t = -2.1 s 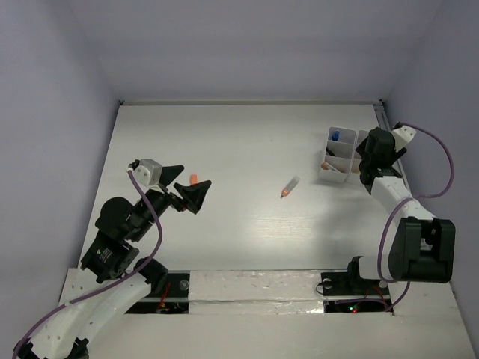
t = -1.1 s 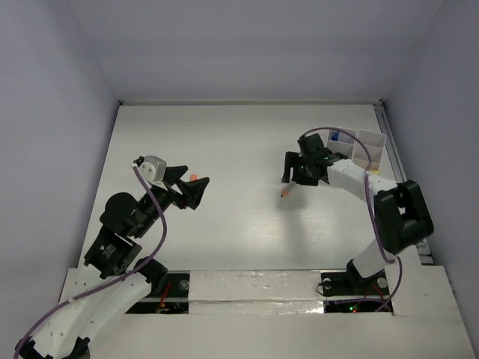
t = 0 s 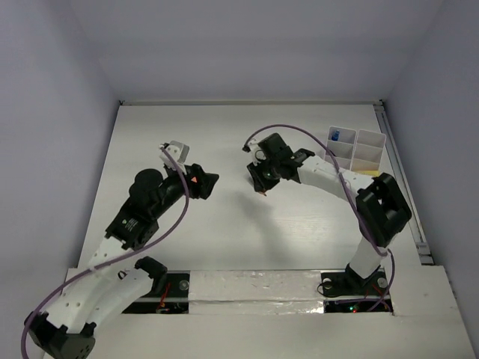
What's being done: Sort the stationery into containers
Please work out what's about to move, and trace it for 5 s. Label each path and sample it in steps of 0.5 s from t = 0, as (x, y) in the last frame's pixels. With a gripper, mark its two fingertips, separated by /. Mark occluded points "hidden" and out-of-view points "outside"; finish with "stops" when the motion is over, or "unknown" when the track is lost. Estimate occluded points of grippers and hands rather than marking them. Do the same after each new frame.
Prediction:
grey highlighter with orange tip: (257, 186) (248, 187) (238, 187) (234, 182) (231, 175) (230, 171) (230, 167) (230, 168) (224, 168) (233, 200) (242, 233)
robot's left gripper: (201, 168)/(217, 174) (214, 170)/(223, 171) (227, 171)/(235, 170) (234, 179)/(235, 179) (226, 168)/(227, 168) (221, 160)/(222, 161) (221, 158)/(222, 159) (222, 159)/(223, 160) (226, 167)/(230, 170) (222, 191)/(229, 198) (226, 219)/(231, 226)
robot's right gripper: (256, 189)/(259, 187) (244, 185)/(246, 181) (236, 190)/(238, 186) (237, 193)/(238, 188) (238, 190)/(248, 173) (236, 174)/(240, 161) (233, 175)/(232, 168) (232, 173)/(232, 172) (230, 174)/(230, 173) (251, 216)/(251, 215) (246, 235)/(246, 234)

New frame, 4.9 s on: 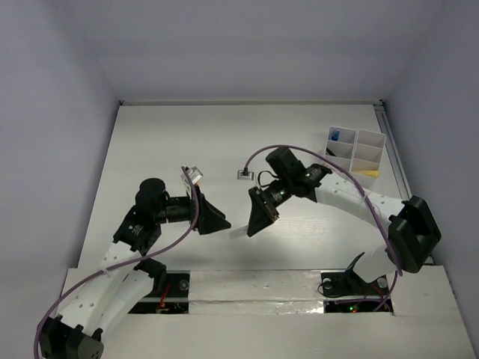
grey highlighter with orange tip: (242, 231) (240, 231) (238, 229) (225, 204) (208, 175) (165, 151) (158, 147) (164, 148) (171, 148) (201, 159) (234, 173)
orange highlighter cap: hidden hidden (193, 180) (193, 180) (193, 180) (193, 180) (193, 180) (194, 180) (207, 184) (240, 178) (265, 160)
robot's left gripper: (225, 216)/(230, 224) (229, 233)/(231, 238) (229, 236)/(230, 238) (227, 221)/(229, 223) (211, 188)/(214, 189) (160, 156)/(164, 155) (165, 157)/(169, 157) (169, 159)/(173, 160) (171, 159)/(174, 159) (196, 164)/(199, 164) (237, 186)/(240, 186)
robot's right gripper: (247, 234)/(247, 233) (240, 230)/(239, 229) (239, 232)/(239, 231) (235, 227)/(235, 215) (241, 188)/(250, 171) (214, 166)/(224, 162) (187, 175)/(204, 169) (190, 177)/(202, 172) (197, 177)/(202, 175) (236, 160)/(242, 159) (263, 158)/(268, 159)

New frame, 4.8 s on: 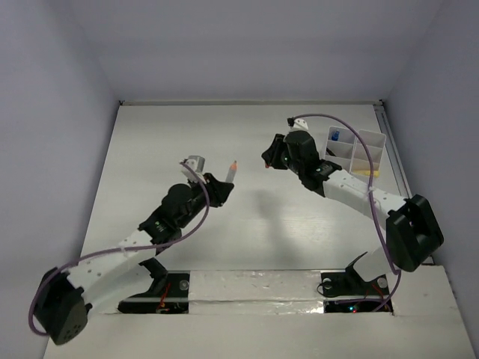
grey highlighter with orange tip: (231, 174) (238, 171) (244, 169) (247, 168) (248, 167) (249, 167) (249, 166) (248, 163) (249, 159) (249, 156) (247, 155)
orange highlighter cap: (268, 162) (261, 157) (254, 152) (252, 150) (252, 148) (252, 146) (252, 147) (251, 149) (252, 148) (251, 146) (249, 144)
robot's left gripper: (228, 182)/(231, 183) (240, 182)/(243, 183) (243, 177)/(246, 178) (245, 176)/(248, 176) (246, 175)/(250, 176) (247, 175)/(250, 176) (247, 174)/(250, 175) (246, 170)/(249, 171) (247, 168)/(250, 168) (246, 164)/(250, 164) (244, 163)/(247, 164)
robot's right gripper: (264, 154)/(269, 154) (255, 153)/(260, 155) (250, 143)/(254, 145) (248, 141)/(252, 143) stops

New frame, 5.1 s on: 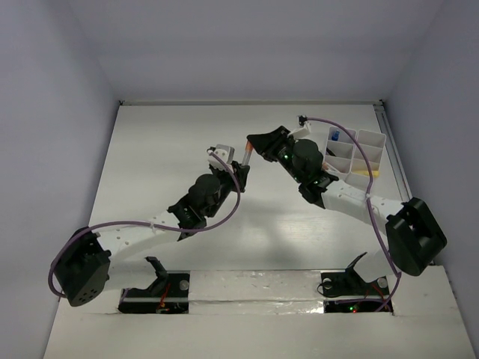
grey highlighter with orange tip: (247, 155) (249, 155) (247, 153) (244, 149) (263, 145) (297, 141) (331, 150) (364, 164) (363, 164) (363, 165) hidden
orange highlighter cap: (249, 144) (252, 146) (251, 143) (246, 140) (266, 136) (302, 131) (331, 147) (355, 169) (355, 169) (355, 170) hidden
robot's left gripper: (244, 163)/(247, 163) (245, 162)/(249, 163) (244, 159)/(247, 160) (240, 159)/(243, 160) (214, 132)/(223, 134) (189, 147)/(214, 150) (165, 159)/(195, 165) (168, 164)/(198, 171) stops
robot's right gripper: (247, 139)/(250, 141) (250, 141)/(253, 142) (249, 138)/(252, 140) (244, 137)/(247, 139) (238, 143)/(241, 145) (281, 122)/(284, 125) (378, 134)/(381, 139) (388, 150)/(392, 155) (388, 145)/(392, 150) (385, 144)/(389, 148) (381, 146)/(388, 152)

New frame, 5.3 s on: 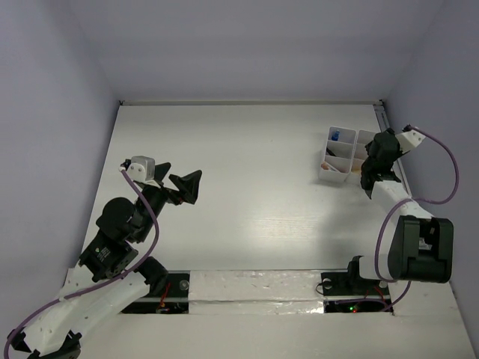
grey highlighter with orange tip: hidden (362, 204) (363, 207) (361, 205) (362, 205) (367, 188) (369, 167) (362, 164) hidden hidden hidden
orange highlighter cap: hidden (355, 207) (356, 210) (354, 208) (355, 208) (361, 192) (363, 171) (356, 168) hidden hidden hidden
robot's right gripper: (382, 140)/(390, 148) (366, 161)/(366, 161) (362, 191)/(379, 206) (367, 194)/(379, 207) (370, 199)/(374, 203) (381, 171)/(385, 176) (381, 149)/(386, 153) (381, 144)/(385, 148) (373, 146)/(378, 150) stops

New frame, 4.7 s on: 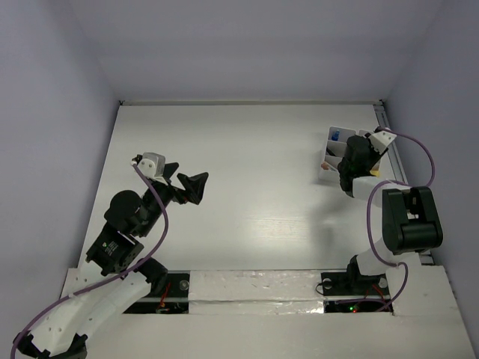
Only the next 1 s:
robot's left gripper: (179, 163)/(208, 172) (179, 163)/(208, 172) (169, 161)/(198, 168)
robot's right gripper: (372, 146)/(379, 152) (367, 135)/(380, 145) (365, 84)/(390, 94)

